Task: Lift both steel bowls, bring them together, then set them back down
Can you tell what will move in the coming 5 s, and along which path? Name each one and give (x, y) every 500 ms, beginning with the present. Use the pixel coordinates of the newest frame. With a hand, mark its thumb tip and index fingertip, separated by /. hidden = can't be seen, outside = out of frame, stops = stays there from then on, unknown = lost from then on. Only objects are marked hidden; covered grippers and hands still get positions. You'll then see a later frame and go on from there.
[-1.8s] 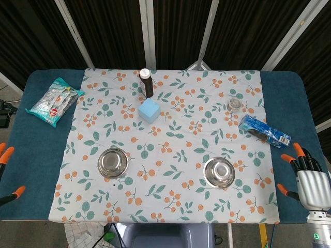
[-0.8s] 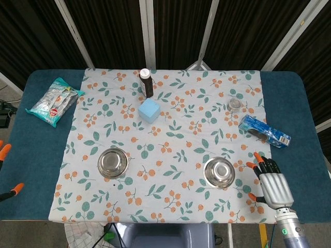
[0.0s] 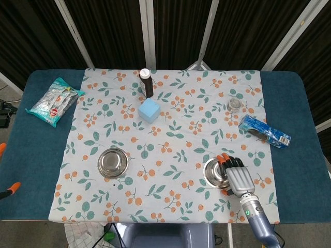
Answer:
steel bowl: (219, 173) (218, 173) (216, 174) (214, 171) (217, 162) (225, 154) (229, 151) (231, 150) (233, 148) (235, 147) (235, 146)
left robot hand: (20, 183)/(6, 144) (21, 183)/(6, 143) (20, 182)/(6, 143) (24, 183)/(11, 144) (42, 182)/(36, 142) (74, 179)/(78, 140) (102, 178)/(112, 144) (108, 179)/(120, 148) (113, 178)/(124, 148) (116, 179)/(126, 151) (116, 175)/(125, 148)
right robot hand: (224, 191)/(218, 157) (219, 189)/(214, 158) (215, 188)/(210, 159) (213, 185)/(209, 156) (216, 177)/(212, 146) (224, 170)/(221, 137) (227, 168)/(225, 134) (228, 166)/(226, 132) (230, 164)/(229, 131) (232, 163)/(231, 130) (232, 162)/(231, 129)

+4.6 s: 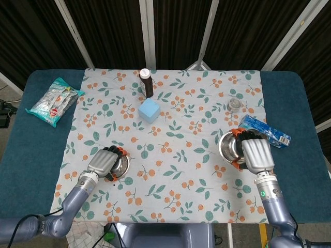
steel bowl: (114, 163) (113, 158) (112, 144) (110, 136) (114, 136) (126, 144) (139, 150) (149, 154) (153, 156) (155, 158) (152, 158)
steel bowl: (235, 147) (234, 145) (231, 133) (224, 129) (212, 133) (197, 143) (184, 147) (176, 147) (172, 150) (171, 154) (174, 150)
left robot hand: (116, 179)/(126, 152) (116, 173)/(124, 146) (117, 161)/(121, 131) (116, 155)/(117, 120) (121, 157)/(120, 120) (133, 165)/(131, 128) (145, 171)/(144, 135) (154, 174)/(154, 140) (159, 176)/(158, 142) (161, 178)/(160, 145) (158, 179)/(157, 146)
right robot hand: (232, 163)/(231, 130) (231, 161)/(231, 128) (225, 151)/(230, 116) (218, 147)/(221, 110) (208, 151)/(207, 113) (194, 161)/(190, 123) (182, 166)/(177, 128) (173, 167)/(169, 128) (169, 170)/(165, 131) (167, 173)/(163, 133) (172, 171)/(168, 130)

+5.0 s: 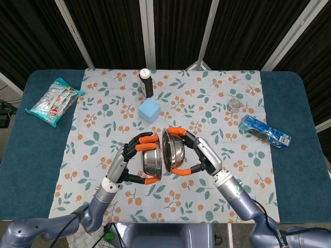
steel bowl: (152, 158) (153, 159) (155, 159) (154, 159) (138, 152) (117, 143) (99, 155) (105, 161) (111, 163) stops
steel bowl: (174, 150) (174, 151) (173, 155) (175, 155) (195, 143) (219, 141) (224, 156) (223, 165) (221, 169) (218, 170) (218, 170)
left robot hand: (158, 179)/(157, 146) (159, 180)/(158, 147) (160, 180)/(159, 148) (159, 179)/(158, 148) (144, 173)/(143, 142) (120, 161)/(126, 131) (102, 171)/(109, 143) (107, 176)/(114, 149) (116, 180)/(127, 149) (119, 182)/(130, 147) (82, 177)/(86, 140)
right robot hand: (172, 171)/(168, 130) (172, 171)/(168, 130) (170, 175)/(165, 135) (172, 175)/(167, 135) (192, 163)/(189, 123) (217, 160)/(212, 124) (227, 173)/(214, 141) (228, 180)/(213, 152) (225, 184)/(211, 156) (222, 186)/(209, 153) (240, 176)/(236, 140)

